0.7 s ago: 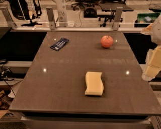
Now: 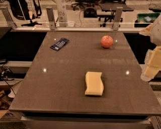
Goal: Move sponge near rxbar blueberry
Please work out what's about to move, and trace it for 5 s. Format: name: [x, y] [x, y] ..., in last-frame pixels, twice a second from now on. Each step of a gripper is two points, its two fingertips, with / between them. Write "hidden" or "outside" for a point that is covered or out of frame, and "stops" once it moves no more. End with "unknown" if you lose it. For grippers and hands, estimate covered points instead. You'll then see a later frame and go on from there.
yellow sponge: [94, 84] [94, 84] [94, 84] [94, 84] [94, 84] [94, 84] [94, 84] [94, 83] [94, 81] [93, 76] [91, 66]
robot gripper: [145, 79]/[140, 33] [134, 84]/[130, 39] [124, 90]/[119, 45] [114, 95]/[109, 52] [107, 99]/[102, 56] [104, 101]/[99, 60] [102, 102]/[97, 62] [98, 96]/[95, 69] [97, 92]/[95, 70] [96, 86]/[95, 65] [94, 76]/[93, 56]

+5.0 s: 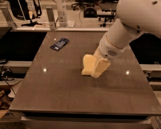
yellow sponge: [91, 66] [86, 59] [81, 52] [76, 46] [74, 44] [73, 42] [72, 41] [72, 42] [70, 43] [70, 43] [75, 48]
robot gripper: [94, 76]/[93, 56] [89, 69]/[89, 50] [84, 61]/[85, 43] [79, 55]/[81, 39] [76, 52]/[78, 36] [75, 50]/[77, 35] [74, 49]/[76, 34] [73, 49]/[76, 35] [72, 50]/[74, 36] [71, 50]/[74, 36] [70, 54]/[75, 32]

